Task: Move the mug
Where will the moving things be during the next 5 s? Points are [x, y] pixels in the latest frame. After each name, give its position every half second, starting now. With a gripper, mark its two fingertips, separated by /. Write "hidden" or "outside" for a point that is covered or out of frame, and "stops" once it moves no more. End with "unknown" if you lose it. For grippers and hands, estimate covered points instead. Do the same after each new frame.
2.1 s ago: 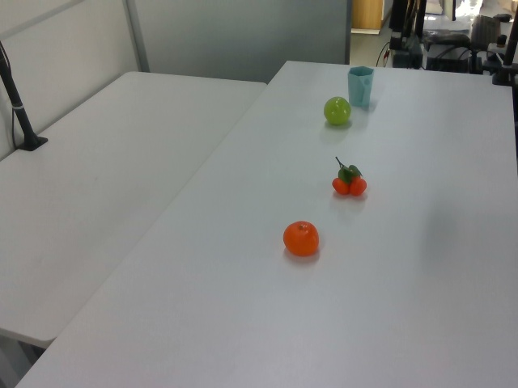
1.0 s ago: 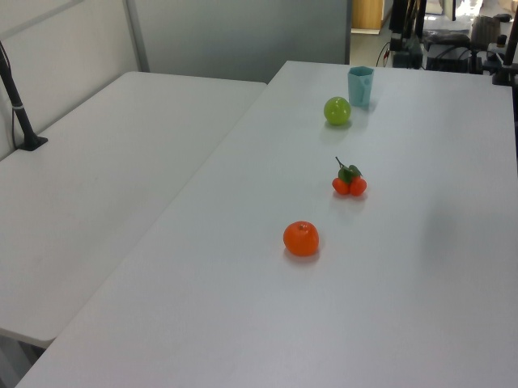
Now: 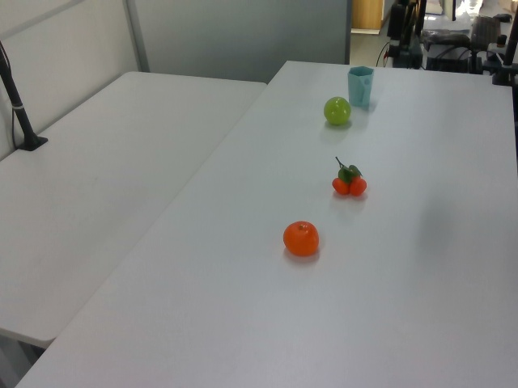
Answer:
gripper: [403, 45]/[392, 57] [396, 43]/[382, 54] [385, 44]/[364, 52] [378, 52]/[353, 57] [379, 61]/[354, 64] [381, 72]/[363, 73] [380, 83]/[362, 84] [375, 89]/[358, 90] [372, 91]/[355, 92] [370, 93]/[353, 94] [369, 96]/[353, 97]

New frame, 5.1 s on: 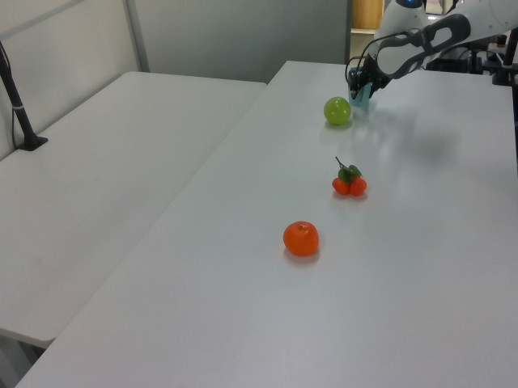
teal hexagonal mug: [359, 86] [357, 82] [354, 75] [352, 50] [351, 34] [368, 35] [400, 63] [427, 100] [427, 129] [417, 146] [413, 151]
gripper: [368, 96]/[354, 97] [364, 96]/[357, 97] [362, 86]/[355, 87] [360, 59]/[353, 60] [362, 42]/[355, 43] [385, 38]/[380, 40] [420, 61]/[419, 64] [450, 96]/[451, 99] [449, 126]/[451, 130] [438, 144]/[439, 149] [436, 152]/[437, 156]

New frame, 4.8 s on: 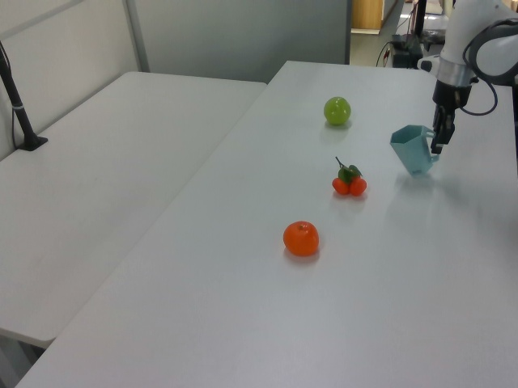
teal hexagonal mug: [414, 149] [413, 153] [414, 154] [415, 154] [418, 157] stops
gripper: [434, 148]/[435, 153] [433, 153]/[434, 158] [434, 154]/[435, 159] [435, 154]/[436, 159] [441, 159]/[442, 164] [446, 169]/[449, 178] [447, 159]/[452, 175] [448, 140]/[454, 154] [452, 78]/[458, 88] [443, 33]/[440, 39] [436, 34]/[426, 42]

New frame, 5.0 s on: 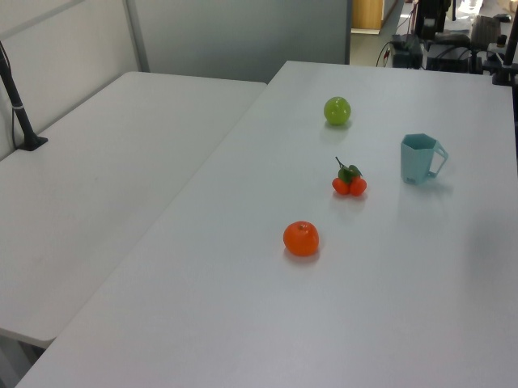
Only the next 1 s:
gripper: [436, 33]/[427, 41] [406, 45]/[396, 56] [399, 46]/[391, 57]

